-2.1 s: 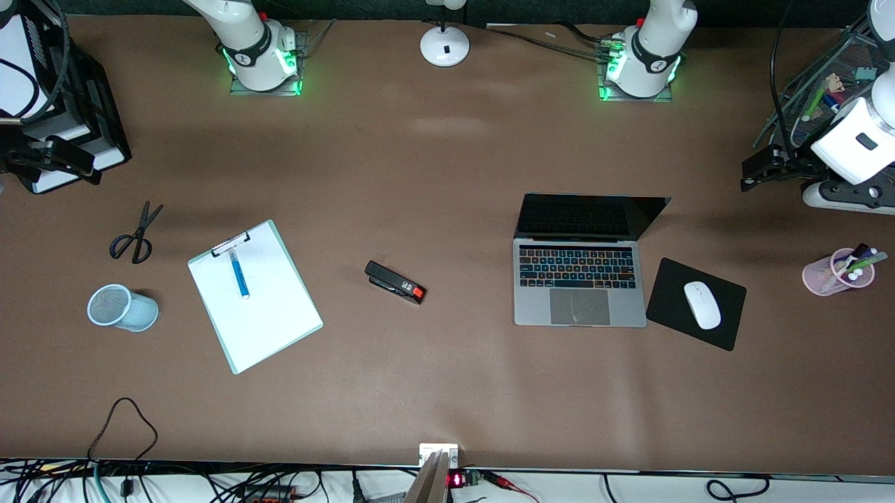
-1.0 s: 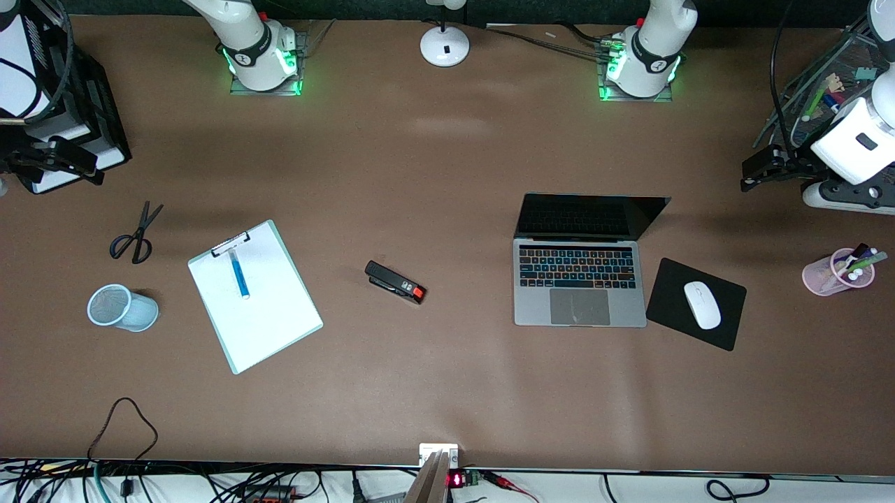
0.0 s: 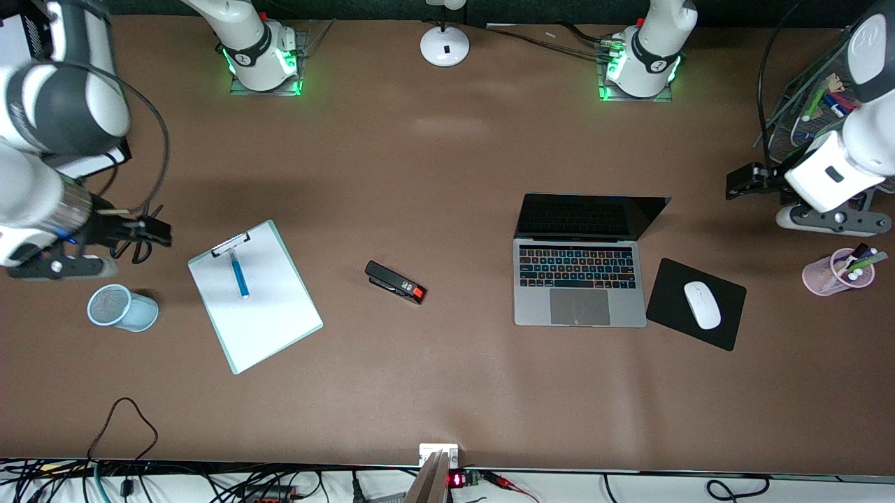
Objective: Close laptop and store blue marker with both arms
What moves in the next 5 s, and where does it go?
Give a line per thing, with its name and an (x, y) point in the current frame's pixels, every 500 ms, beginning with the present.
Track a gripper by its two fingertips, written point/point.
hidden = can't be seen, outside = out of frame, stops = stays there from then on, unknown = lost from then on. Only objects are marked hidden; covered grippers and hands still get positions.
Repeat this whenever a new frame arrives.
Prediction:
silver laptop: (583, 258) (583, 258) (583, 258) (583, 258) (583, 258) (583, 259) (582, 261) (580, 270) (579, 279) stops
robot's left gripper: (727, 196)/(777, 201) (729, 187)/(742, 188) (695, 160)/(696, 160) (663, 142)/(664, 142) (625, 148)/(626, 148) (610, 175)/(610, 175) (600, 195)/(600, 195) (595, 215)/(595, 215) (587, 235)/(587, 235) (595, 260)/(595, 260) (595, 283)/(595, 283)
robot's right gripper: (118, 245)/(168, 243) (171, 268)/(216, 264) (196, 289)/(236, 278) (213, 299)/(250, 285) (224, 301)/(251, 289) (234, 298)/(254, 289) stops

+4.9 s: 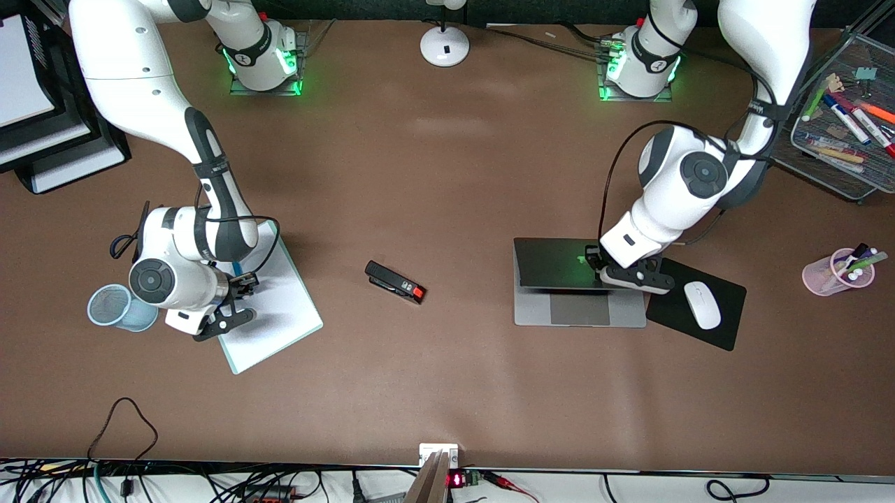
blue marker: (238, 272) (238, 272) (226, 274) (173, 276) (116, 279) (62, 280) (56, 276) (67, 274) (73, 287) (82, 294) (91, 295)
robot's left gripper: (595, 277)/(596, 277) (594, 298)/(595, 298) (591, 307)/(592, 307) (587, 315)/(587, 315) (584, 318)/(584, 318) (589, 319)/(590, 319) (621, 290)/(621, 290) (657, 233)/(661, 234) (653, 210)/(690, 218) (660, 194)/(714, 205) (682, 190)/(738, 202)
robot's right gripper: (238, 296)/(249, 292) (241, 295)/(247, 292) (229, 306)/(236, 304) (195, 300)/(203, 296) (133, 287)/(142, 280) (78, 287)/(86, 279) (70, 283)/(76, 275) (85, 278)/(89, 270) (89, 291)/(94, 283) (97, 298)/(102, 291) (105, 297)/(109, 290)

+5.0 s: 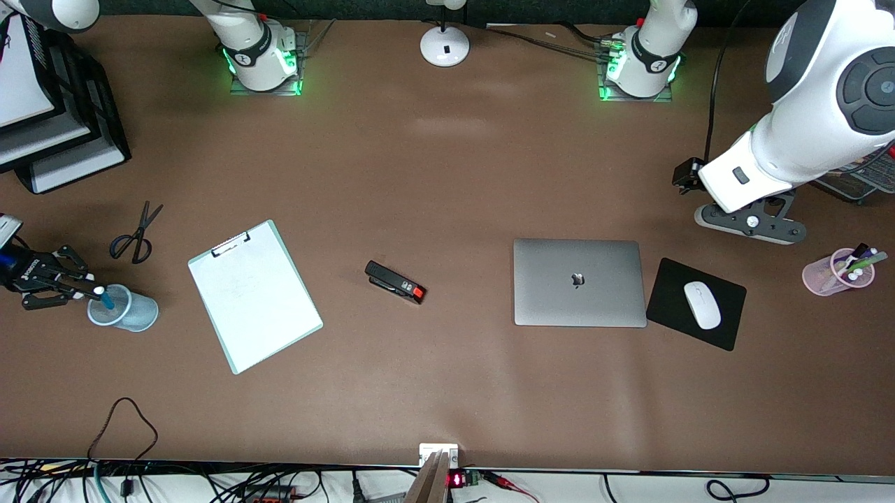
blue marker: (91, 295) (96, 297) (102, 299) (108, 300) (109, 301) (123, 307) stops
robot's left gripper: (682, 190)/(738, 202) (700, 187)/(756, 200) (748, 171)/(806, 185) (751, 166)/(812, 177) (735, 172)/(790, 181) (738, 179)/(794, 188) stops
robot's right gripper: (105, 297)/(109, 290) (110, 297)/(115, 290) (112, 301)/(116, 294) (116, 304)/(120, 297) (118, 304)/(122, 297) (107, 314)/(122, 287) (78, 303)/(97, 263) (57, 287)/(75, 243) (53, 291)/(74, 244) (97, 300)/(120, 253) (122, 273)/(163, 244)

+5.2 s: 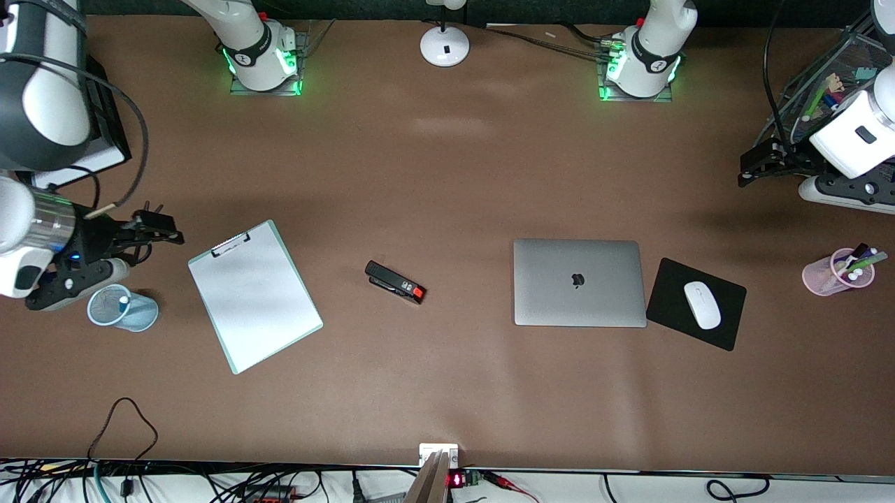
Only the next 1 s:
robot's right gripper: (134, 260)/(179, 239) (120, 229)/(168, 226) (47, 198)/(100, 201)

